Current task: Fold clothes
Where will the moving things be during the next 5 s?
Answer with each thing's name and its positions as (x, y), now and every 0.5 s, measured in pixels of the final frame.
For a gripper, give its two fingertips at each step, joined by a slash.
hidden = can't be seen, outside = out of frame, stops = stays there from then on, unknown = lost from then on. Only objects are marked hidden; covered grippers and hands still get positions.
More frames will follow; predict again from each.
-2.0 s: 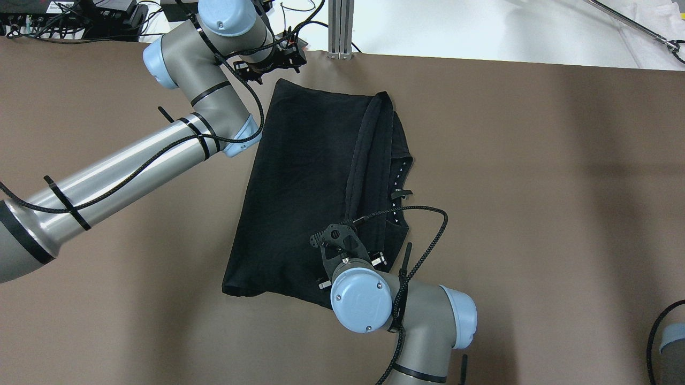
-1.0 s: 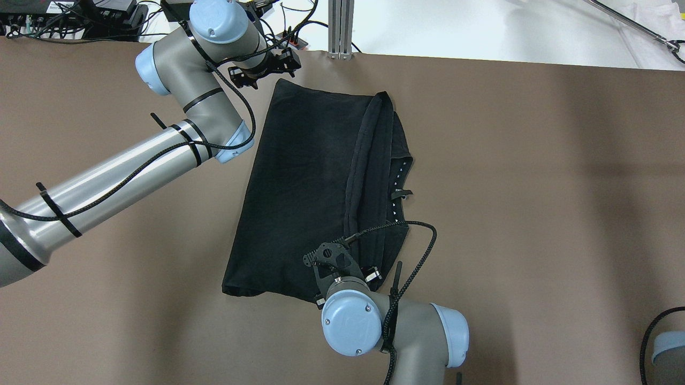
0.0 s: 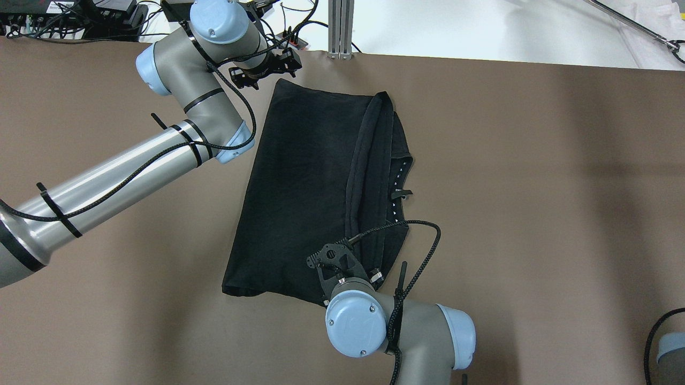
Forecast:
black shirt: (317, 196) (319, 198) (327, 207) (336, 216) (346, 226) (351, 228) (355, 227) stops
robot's left gripper: (259, 85)/(292, 74) (259, 85)/(292, 73) (259, 85)/(292, 73) (257, 89)/(289, 76) (251, 94)/(283, 80) stops
robot's right gripper: (353, 281)/(353, 281) (371, 284)/(371, 284) (413, 305)/(413, 304) (432, 307)/(441, 303) (406, 276)/(441, 260) (392, 257)/(426, 241) (405, 237)/(437, 221) (434, 214)/(464, 196) (390, 184)/(422, 169) (393, 179)/(424, 166) (423, 168)/(453, 153)

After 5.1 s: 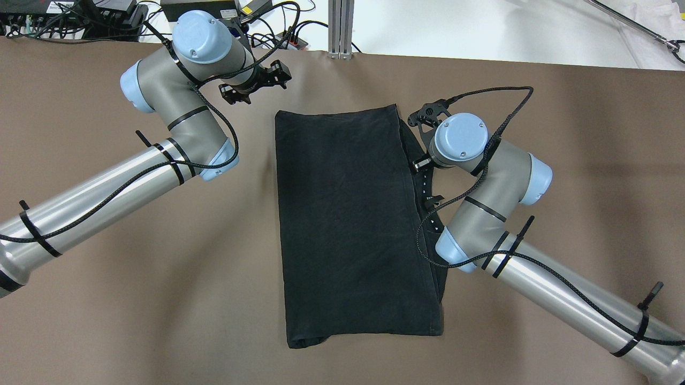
black shirt: (359, 226) (359, 226) (359, 226) (359, 226) (359, 226) (359, 226) (358, 226) (356, 226) (352, 227) (349, 240) (349, 242)
robot's left gripper: (251, 100)/(283, 86) (254, 99)/(286, 85) (253, 96)/(285, 82) (254, 97)/(286, 82) (255, 98)/(287, 84) (258, 102)/(290, 87) (259, 101)/(292, 87) (260, 101)/(292, 86) (256, 114)/(288, 98) (244, 172)/(276, 154) (241, 276)/(272, 256)
robot's right gripper: (423, 166)/(453, 151) (406, 189)/(442, 185) (410, 248)/(445, 256) (413, 288)/(436, 302) (419, 296)/(437, 307) (424, 300)/(443, 312) (429, 304)/(435, 308) (428, 305)/(429, 306) (416, 307)/(416, 307) (411, 331)/(411, 331) (412, 334)/(413, 335)

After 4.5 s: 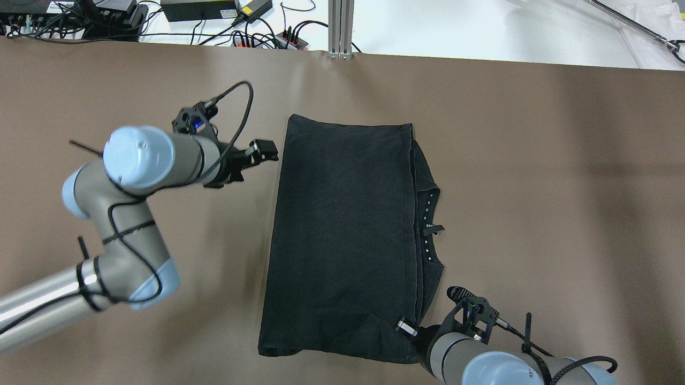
black shirt: (349, 241) (349, 242) (349, 243) (349, 243) (349, 243) (347, 244) (349, 223) (354, 194) (355, 178) (354, 171) (354, 170)
robot's left gripper: (244, 176)/(275, 157) (242, 279)/(272, 259) (250, 334)/(276, 318) (254, 350)/(274, 338) (261, 349)/(271, 343) (261, 348)/(262, 348) (269, 297)/(270, 296) (288, 178)/(289, 177) (285, 108)/(286, 106) (271, 90)/(290, 76) (255, 81)/(286, 65)
robot's right gripper: (411, 331)/(412, 332) (412, 334)/(413, 335) (411, 335)/(412, 335) (410, 334)/(411, 335) (410, 333)/(411, 333) (410, 331)/(411, 332) (413, 276)/(413, 277) (414, 175)/(414, 176) (411, 134)/(412, 135) (412, 102)/(435, 117) (436, 110)/(468, 118)

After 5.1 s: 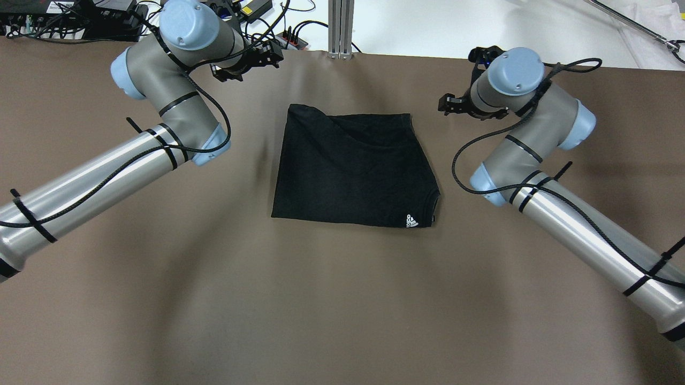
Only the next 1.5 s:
robot's left gripper: (239, 75)/(272, 64) (113, 39)/(151, 50) outside outside
robot's right gripper: (454, 112)/(487, 116) (571, 111)/(607, 99) outside outside

